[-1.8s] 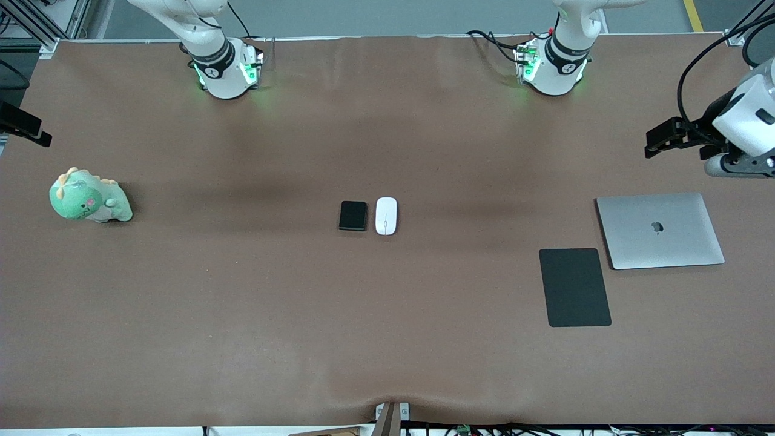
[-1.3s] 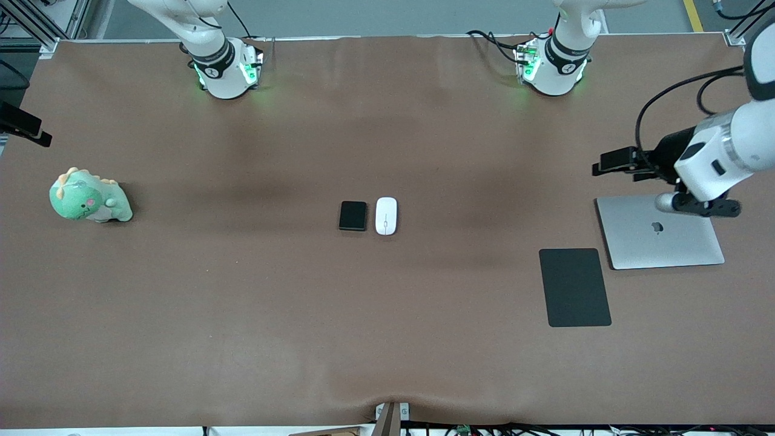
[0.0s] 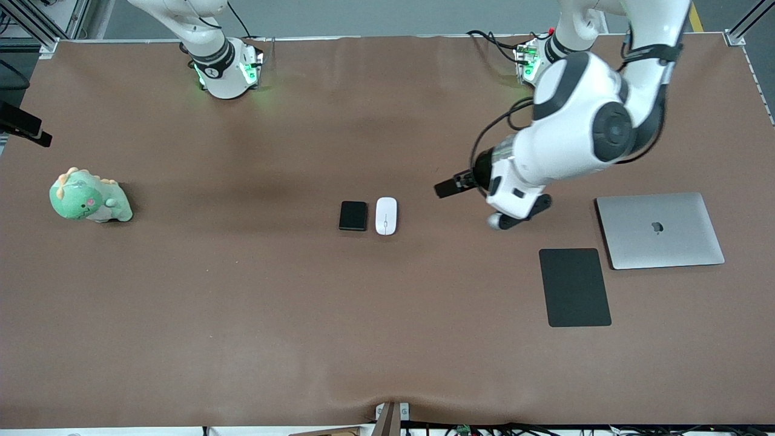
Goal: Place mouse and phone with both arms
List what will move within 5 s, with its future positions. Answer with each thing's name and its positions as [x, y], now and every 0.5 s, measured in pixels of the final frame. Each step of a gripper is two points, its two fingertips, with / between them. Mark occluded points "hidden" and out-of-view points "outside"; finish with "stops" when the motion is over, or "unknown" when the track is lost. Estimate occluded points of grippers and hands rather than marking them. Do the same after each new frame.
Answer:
white computer mouse: [386, 216] [386, 216] [386, 216] [386, 216] [386, 216] [386, 216] [384, 218] [431, 239] [481, 261] [536, 279] [572, 287]
robot's left gripper: [440, 190]/[473, 176] [393, 187]/[426, 177] [380, 204]/[413, 199] [374, 216]/[405, 215] [370, 214]/[400, 215] [369, 216]/[397, 217] [372, 219]/[391, 219] [400, 237]/[422, 236] [467, 272]/[489, 271] [534, 289]/[557, 291] [560, 289]/[583, 291]
robot's right gripper: outside/[49, 142] outside/[50, 143] [10, 152]/[59, 153] [19, 160]/[67, 162] [36, 170]/[81, 172] [49, 160]/[93, 161] [83, 172]/[126, 169] [145, 193]/[183, 186] [208, 203]/[245, 199] [269, 205]/[304, 204] [310, 206]/[342, 206]

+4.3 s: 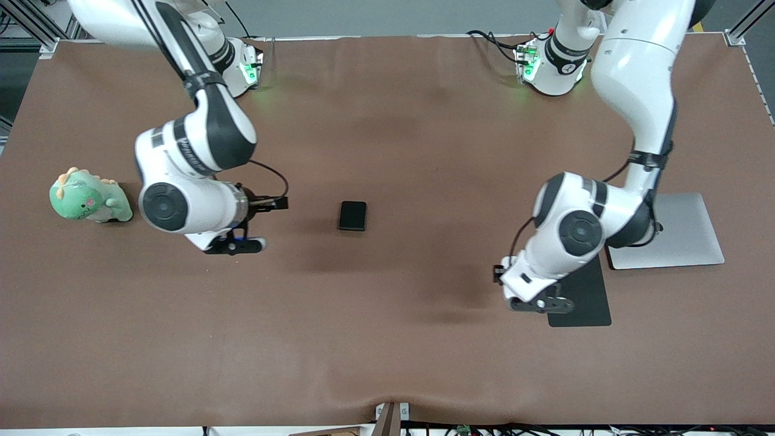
white computer mouse: [512, 275] [574, 286] [568, 288] [576, 293] stops
small black phone: [352, 216] [352, 216] [352, 216] [352, 216] [352, 216] [352, 216] [352, 216] [341, 216] [302, 224] [240, 220] [199, 215]
robot's left gripper: [502, 282]/[525, 283] [563, 291]/[586, 293] [556, 292]/[578, 294] [566, 297]/[587, 298] [568, 296]/[589, 297] [566, 299]/[599, 300] [582, 299]/[618, 300] [599, 271]/[640, 273] [616, 245]/[662, 248] [640, 192]/[691, 193] [667, 139]/[722, 143]
robot's right gripper: [247, 204]/[283, 202] [297, 205]/[330, 204] [325, 210]/[356, 212] [330, 215]/[360, 217] [335, 215]/[364, 218] [337, 215]/[367, 218] [340, 215]/[366, 218] [331, 214]/[356, 218] [288, 225]/[313, 227] [227, 221]/[252, 221] [186, 217]/[210, 216]

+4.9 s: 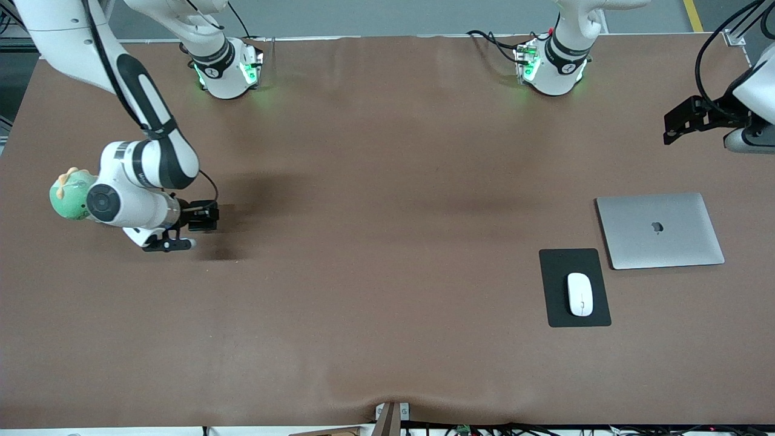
small black phone: [202, 216] [179, 211] [185, 208] stops
robot's left gripper: [666, 141]/[722, 144] [660, 126]/[714, 133] [663, 126]/[717, 131] [659, 126]/[712, 132] [659, 126]/[713, 132] [649, 146]/[700, 153] [641, 150]/[692, 158] [647, 150]/[700, 156] [650, 138]/[703, 142] [651, 134]/[704, 138] [656, 135]/[709, 137]
robot's right gripper: [191, 218]/[215, 216] [169, 214]/[191, 211] [174, 212]/[196, 209] [170, 217]/[198, 213] [145, 237]/[177, 230] [110, 271]/[148, 262] [58, 265]/[106, 253] [33, 221]/[86, 207] [25, 168]/[80, 154] [40, 147]/[92, 134] [41, 147]/[93, 135]

